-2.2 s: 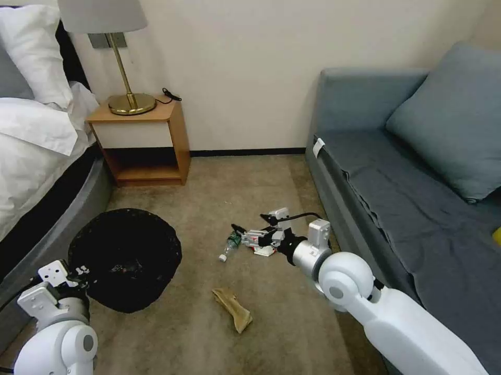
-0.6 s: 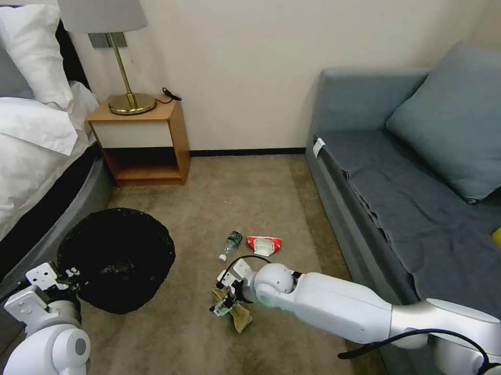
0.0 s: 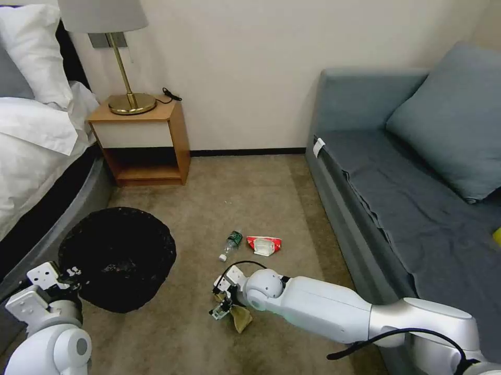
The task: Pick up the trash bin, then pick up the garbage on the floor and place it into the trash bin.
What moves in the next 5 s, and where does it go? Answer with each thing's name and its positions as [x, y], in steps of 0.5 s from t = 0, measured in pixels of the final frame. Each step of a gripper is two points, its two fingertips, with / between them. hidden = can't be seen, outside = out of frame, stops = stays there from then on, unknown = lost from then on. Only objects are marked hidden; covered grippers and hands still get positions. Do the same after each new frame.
trash bin with black liner: [117, 259] [119, 259] [120, 260] [121, 261] [123, 260] [124, 259] [124, 260] [125, 261] [126, 261] stops
crumpled brown paper bag: [234, 309] [234, 309] [234, 309] [235, 306] [236, 304] [235, 307] [235, 309] [235, 309] [236, 307] [240, 301] [244, 282]
robot's left gripper: [70, 265]/[71, 265] [72, 265]/[73, 264] [73, 265]/[74, 265] [74, 266]/[75, 266] [76, 266]/[77, 265] [78, 264]/[79, 264] [78, 265]/[79, 264] [79, 265]/[80, 264] [80, 266]/[81, 265] stops
robot's right gripper: [228, 290]/[211, 314] [239, 286]/[222, 307] [241, 291]/[224, 312] [245, 284]/[229, 304] [249, 281]/[233, 301] [248, 279]/[231, 299] [250, 287]/[234, 307] [242, 298]/[234, 308] [238, 304]/[238, 304] [238, 300]/[238, 300] [249, 281]/[249, 281]

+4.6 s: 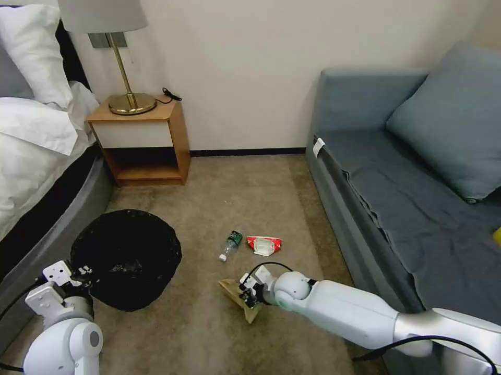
trash bin with black liner: [126, 260] [130, 262] [136, 265] [143, 268] [149, 268] [152, 266] [153, 264] [152, 263] [152, 264] [158, 265] [159, 263]
crumpled brown paper bag: [241, 300] [244, 277] [230, 254] [204, 230] [179, 233] [155, 255] [147, 266] [149, 270] [149, 272] [154, 273] [156, 270]
robot's left gripper: [81, 264]/[82, 264] [84, 265]/[85, 265] [90, 269]/[91, 269] [99, 270]/[100, 270] [105, 267]/[106, 266] [111, 263]/[112, 263] [111, 263]/[112, 263] [109, 263]/[110, 262] [107, 265]/[108, 264] [114, 264]/[115, 264] [116, 263]/[117, 262]
robot's right gripper: [241, 297]/[241, 297] [249, 276]/[249, 277] [243, 249]/[243, 249] [218, 219]/[218, 219] [156, 242]/[156, 242] [149, 261]/[149, 261] [163, 249]/[147, 265] [197, 207]/[170, 229] [295, 147]/[263, 157] [361, 161]/[319, 168] [350, 195]/[308, 198]

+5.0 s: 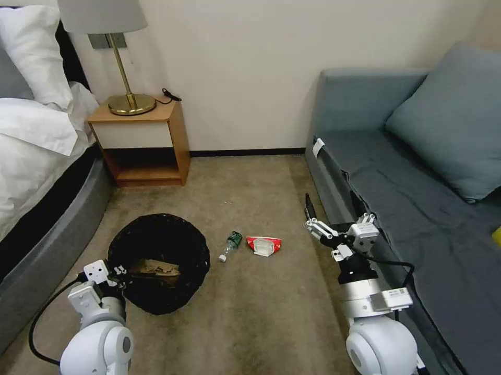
trash bin with black liner: [159, 263] [157, 262] [154, 260] [153, 260] [152, 260] [148, 261] [146, 265] [143, 268] [140, 270] stops
crumpled brown paper bag: [156, 270] [154, 270] [153, 268] [153, 268] [152, 267] [147, 268] [143, 270] [138, 273] [134, 275] stops
red and white wipes packet: [264, 245] [264, 247] [265, 262] [266, 271] [267, 279] stops
plastic bottle with green label: [232, 244] [232, 245] [232, 260] [231, 270] [231, 278] stops
robot's left gripper: [116, 263]/[117, 262] [115, 262]/[115, 262] [110, 261]/[111, 260] [109, 260]/[110, 259] [109, 261]/[110, 261] [103, 260]/[104, 259] [102, 263]/[103, 263] [98, 265]/[99, 265] [94, 267]/[95, 267] stops
robot's right gripper: [350, 195]/[308, 198] [345, 197]/[304, 201] [341, 198]/[301, 203] [339, 201]/[300, 206] [328, 202]/[293, 212] [302, 202]/[274, 216] [291, 214]/[267, 235] [281, 232]/[265, 259] [276, 254]/[269, 281] [277, 264]/[273, 291] [279, 269]/[276, 295]

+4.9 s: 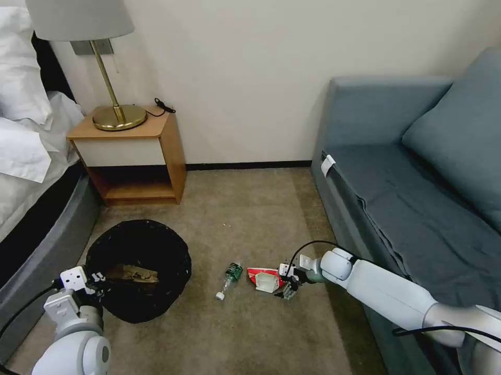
red and white wipes packet: [267, 279] [267, 279] [267, 279] [267, 279] [268, 278] [267, 279] [267, 277] [268, 274] [270, 262] [263, 237] [231, 218]
robot's right gripper: [279, 268]/[276, 294] [274, 272]/[270, 297] [269, 271]/[266, 295] [276, 268]/[272, 292] [278, 268]/[274, 290] [276, 273]/[274, 286] [275, 279]/[275, 279] [273, 275]/[273, 276] [279, 264]/[279, 264] [266, 240]/[266, 240] [232, 221]/[232, 221]

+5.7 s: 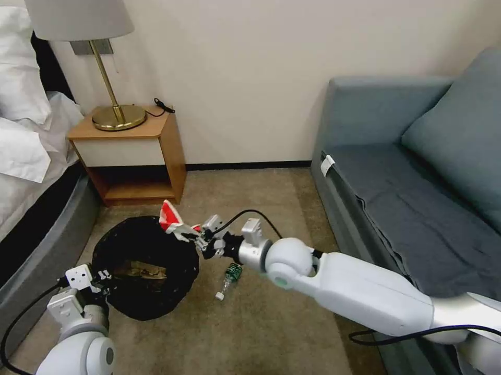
trash bin with black liner: [146, 267] [147, 266] [149, 266] [149, 265] [149, 264] [146, 265] [140, 265] [135, 265] [131, 265] [126, 266] [127, 265]
crumpled brown paper bag: [142, 271] [145, 270] [146, 270] [146, 269] [146, 268] [145, 269] [140, 270] [136, 270] [133, 270] stops
red and white wipes packet: [180, 223] [146, 239] [141, 252] [157, 270] [149, 281] [147, 282] [142, 282] [138, 282] [134, 282] stops
robot's left gripper: [100, 266]/[101, 265] [102, 265]/[103, 265] [104, 263]/[105, 263] [104, 263]/[105, 262] [104, 262]/[105, 262] [102, 264]/[103, 264] [94, 264]/[95, 264] [88, 265]/[89, 265] [85, 266]/[86, 265] [77, 268]/[79, 267] [75, 268]/[76, 267]
robot's right gripper: [185, 236]/[185, 236] [155, 251]/[155, 251] [155, 259]/[151, 263] [166, 249]/[148, 269] [170, 234]/[144, 262] [201, 195]/[176, 218] [244, 195]/[233, 222] [226, 226]/[233, 252] [229, 247]/[242, 269] [220, 260]/[235, 282] [220, 266]/[234, 287]

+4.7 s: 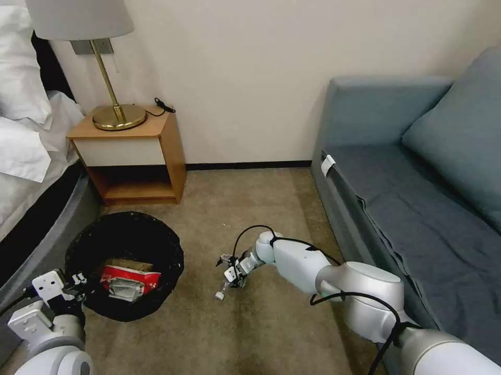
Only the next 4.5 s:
plastic bottle with green label: [231, 278] [231, 278] [231, 278] [231, 278] [231, 278] [231, 278] [232, 280] [230, 280] [221, 276] [232, 253]
robot's right gripper: [219, 262]/[233, 284] [223, 267]/[236, 289] [226, 267]/[238, 290] [228, 264]/[240, 286] [232, 261]/[243, 284] [232, 262]/[242, 284] [233, 265]/[242, 285] [232, 270]/[236, 280] [229, 274]/[230, 278] [237, 249]/[238, 253]

